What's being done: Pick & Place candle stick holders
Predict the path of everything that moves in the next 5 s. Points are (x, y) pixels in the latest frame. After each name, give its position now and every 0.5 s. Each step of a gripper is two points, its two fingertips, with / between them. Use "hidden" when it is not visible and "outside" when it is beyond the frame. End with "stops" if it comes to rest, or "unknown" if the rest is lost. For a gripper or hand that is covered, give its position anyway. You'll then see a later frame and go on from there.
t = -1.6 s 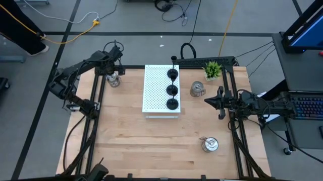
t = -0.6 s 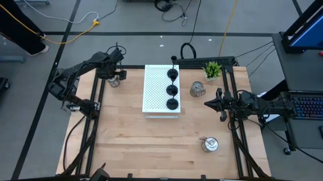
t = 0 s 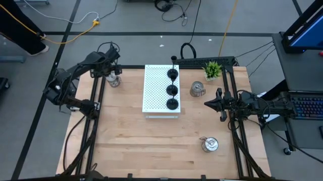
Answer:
robot's left gripper: (102, 76)/(114, 74) (103, 77)/(115, 74) (103, 77)/(115, 74) (105, 79)/(117, 76) (107, 79)/(119, 76) (106, 77)/(118, 74) (109, 75)/(121, 72) (108, 75)/(120, 73) (110, 77)/(122, 75) stops

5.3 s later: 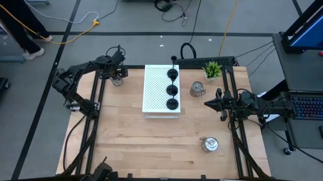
silver metal and glass candle holder: (117, 78) (117, 78) (117, 77) (118, 75) (119, 72) (128, 69) (139, 65) (148, 64) (153, 68) stops
robot's left gripper: (110, 78)/(121, 77) (110, 78)/(122, 77) (112, 79)/(122, 78) (112, 79)/(122, 78) (113, 74)/(123, 73) (118, 63)/(128, 63) (131, 61)/(142, 63) (143, 58)/(154, 62) (148, 64)/(158, 69) (148, 64)/(158, 68) (149, 67)/(159, 72)

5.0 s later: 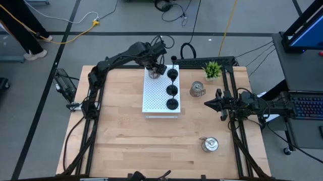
robot's left gripper: (149, 67)/(159, 72) (150, 67)/(160, 72) (150, 67)/(160, 72) (148, 67)/(158, 73) (147, 67)/(157, 73) (148, 67)/(159, 73) (151, 66)/(161, 72) (150, 65)/(160, 72) (149, 61)/(160, 68) (145, 55)/(157, 61) (136, 49)/(147, 57)

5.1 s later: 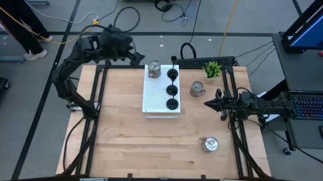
robot's left gripper: (134, 48)/(144, 56) (129, 51)/(139, 60) (140, 65)/(149, 75) (143, 78)/(150, 88) (134, 83)/(139, 93) (129, 86)/(134, 96) (127, 90)/(130, 100) (127, 90)/(130, 100) (127, 93)/(129, 104) (124, 91)/(125, 103) (121, 93)/(122, 104)
robot's right gripper: (205, 103)/(205, 103) (205, 103)/(205, 103) (205, 103)/(205, 103) (203, 105)/(203, 105) (202, 101)/(202, 98) (199, 99)/(200, 94) (199, 94)/(201, 87) (199, 94)/(201, 87) (199, 95)/(202, 86) (198, 97)/(203, 86) (196, 91)/(203, 81)

